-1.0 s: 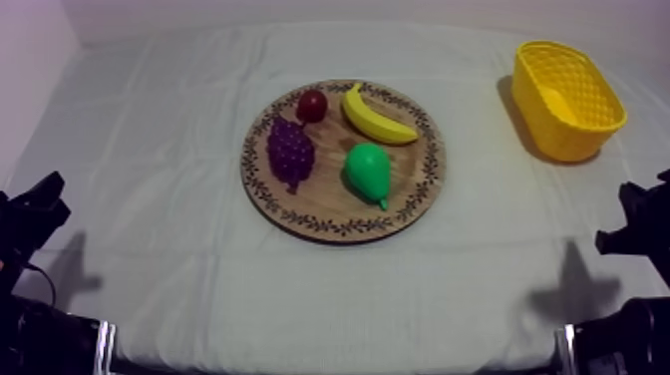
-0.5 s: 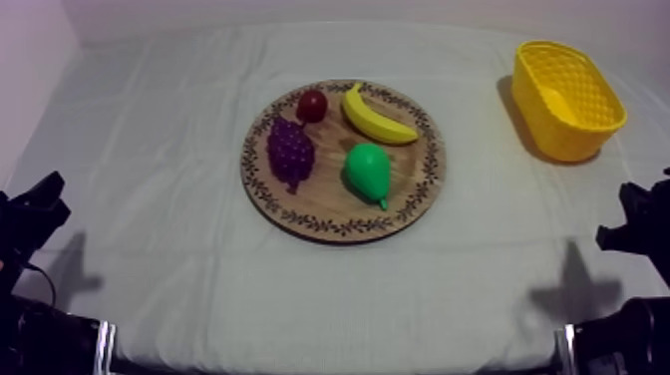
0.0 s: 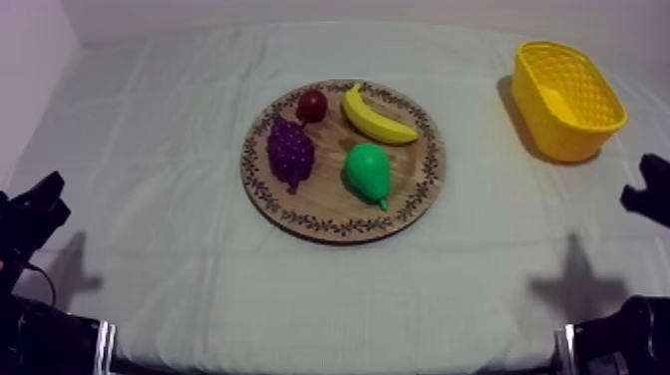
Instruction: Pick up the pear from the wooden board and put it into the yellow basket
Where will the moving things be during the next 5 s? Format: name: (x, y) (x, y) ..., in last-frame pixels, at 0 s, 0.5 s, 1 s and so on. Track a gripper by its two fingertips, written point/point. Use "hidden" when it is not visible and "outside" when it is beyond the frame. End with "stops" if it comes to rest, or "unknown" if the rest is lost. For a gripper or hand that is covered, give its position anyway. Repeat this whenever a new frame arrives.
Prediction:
green pear: (368, 174) (368, 174) (368, 174) (368, 174) (368, 174) (368, 174) (369, 175) (369, 176) (369, 177) (380, 161) (457, 93)
robot's right gripper: (641, 163)/(642, 163) (659, 57)/(660, 57) (595, 11)/(595, 12) (498, 44)/(499, 44) (435, 83)/(446, 83) (376, 102)/(443, 103) (361, 139)/(423, 133) (351, 168)/(411, 158) (347, 181)/(396, 169) (358, 167)/(394, 158) (423, 93)/(461, 94)

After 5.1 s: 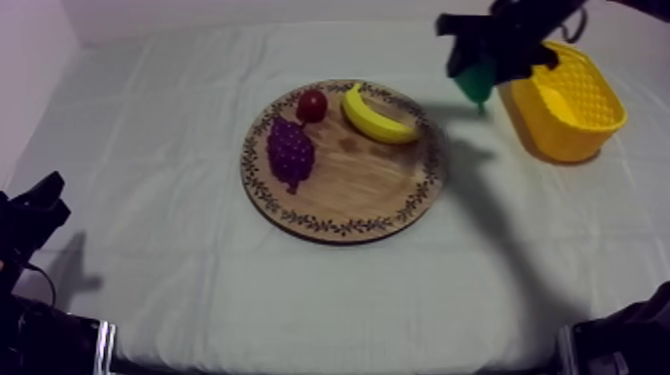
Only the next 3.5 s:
green pear: (475, 76) (578, 68) (604, 78) (585, 97) (567, 112) (567, 118) (562, 113) (562, 113)
robot's right gripper: (450, 84)/(487, 88) (555, 70)/(589, 84) (599, 70)/(628, 86) (562, 94)/(606, 115) (595, 68)/(640, 89) (655, 70)/(668, 77) (642, 157)/(645, 158) (611, 194)/(612, 194)

